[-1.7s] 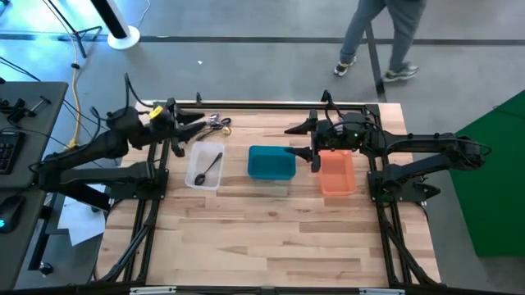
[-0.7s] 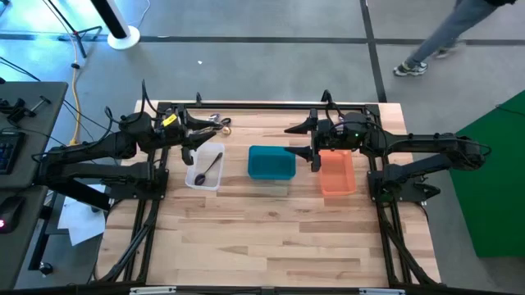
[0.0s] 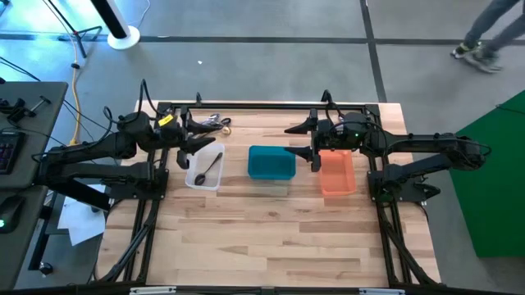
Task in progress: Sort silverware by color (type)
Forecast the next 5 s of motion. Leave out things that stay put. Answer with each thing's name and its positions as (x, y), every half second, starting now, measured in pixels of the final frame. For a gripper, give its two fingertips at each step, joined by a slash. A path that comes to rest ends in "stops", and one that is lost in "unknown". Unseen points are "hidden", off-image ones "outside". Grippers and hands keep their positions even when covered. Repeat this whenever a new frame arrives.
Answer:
robot's right gripper: (285, 148)/(284, 132) (285, 148)/(284, 132) (287, 130)/(294, 121) (319, 124)/(329, 122) (329, 130)/(340, 129) (330, 131)/(341, 129) (326, 134)/(337, 132) (331, 130)/(342, 128) (334, 130)/(345, 127) (332, 135)/(343, 131) (335, 135)/(335, 135)

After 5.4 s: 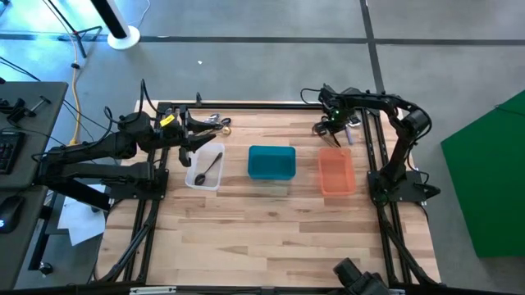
black spoon: (331, 133) (322, 127) (312, 122) (301, 126) (295, 131) (291, 131) (273, 134) (253, 137) (250, 139) (249, 136) (244, 133)
robot's left gripper: (215, 126)/(216, 134) (215, 126)/(216, 135) (215, 126)/(216, 134) (215, 126)/(216, 134) (215, 126)/(216, 134) (219, 126)/(220, 134) (250, 131)/(249, 139) (257, 132)/(257, 140) (257, 138)/(257, 145) (256, 138)/(256, 138) (252, 135)/(252, 135)
robot's right gripper: (335, 135)/(335, 134) (336, 123)/(336, 123) (317, 115)/(317, 115) (294, 136)/(294, 136) (293, 138)/(293, 138) (292, 139)/(292, 139) (267, 144)/(267, 144) (250, 145)/(250, 145) (250, 143)/(250, 143) (251, 143)/(251, 143) (255, 147)/(254, 140)

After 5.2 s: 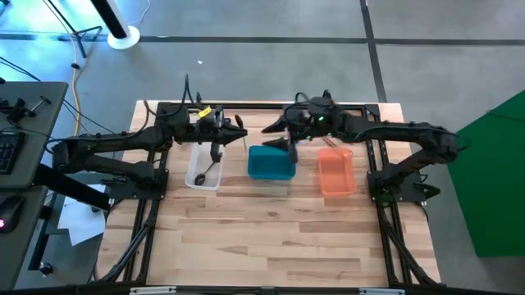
black spoon: (242, 131) (227, 141) (223, 141) (219, 140) (218, 140) (213, 145) (205, 152) (204, 159) (205, 165) stops
robot's left gripper: (247, 132)/(247, 133) (231, 140)/(231, 140) (222, 138)/(222, 138) (223, 139)/(223, 139) (223, 139)/(223, 139) (223, 138)/(223, 138) (209, 145)/(209, 145) (209, 159)/(209, 159) (208, 165)/(208, 165) (209, 167)/(210, 168) (208, 163)/(212, 167)
robot's right gripper: (264, 142)/(264, 131) (299, 135)/(300, 124) (307, 135)/(308, 124) (303, 135)/(303, 133) (303, 136)/(303, 136) stops

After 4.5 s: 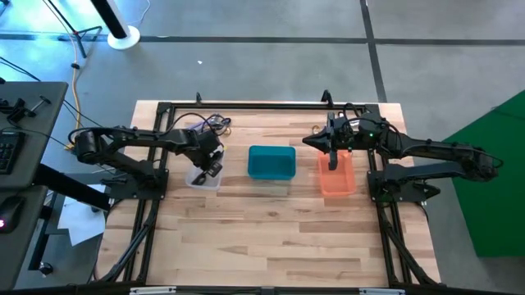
robot's left gripper: (209, 167)/(210, 168) (208, 163)/(212, 167) (209, 161)/(213, 166) (214, 134)/(218, 138) (216, 115)/(217, 122) (228, 128)/(228, 135) (224, 126)/(225, 133) (224, 126)/(225, 133) (223, 118)/(225, 124) (215, 111)/(220, 114) (204, 119)/(209, 122)

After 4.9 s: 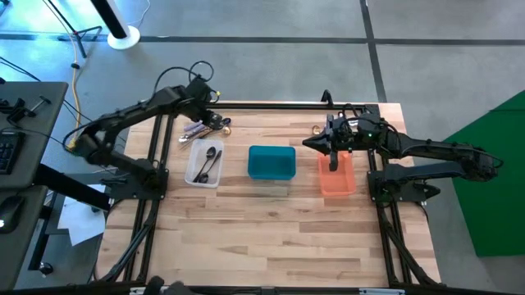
dark metal spoon: (207, 133) (207, 133) (207, 133) (206, 132) (206, 130) (206, 126) (209, 116) (217, 101) (226, 108) (221, 134) (216, 134)
robot's left gripper: (205, 118)/(210, 120) (202, 127)/(207, 130) (202, 130)/(207, 133) (205, 131)/(207, 133) (207, 131)/(207, 131) (207, 127)/(207, 127) (208, 119)/(208, 119) (219, 101)/(219, 101) (227, 110)/(227, 110) (222, 135)/(222, 135) (217, 134)/(217, 134)

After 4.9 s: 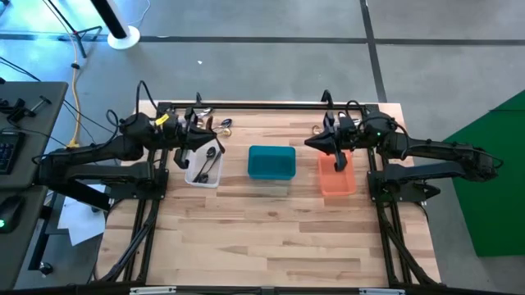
dark metal spoon: (216, 134) (216, 133) (216, 133) (214, 131) (213, 132) (211, 133) (211, 133) (209, 135) (202, 146) (201, 157) (202, 162)
robot's left gripper: (217, 134)/(217, 134) (216, 133)/(216, 133) (216, 132)/(216, 132) (215, 131)/(215, 131) (213, 131)/(213, 131) (212, 133)/(212, 133) (213, 133)/(213, 133) (212, 133)/(212, 133) (207, 138)/(207, 138) (205, 154)/(205, 154) (204, 159)/(204, 159)

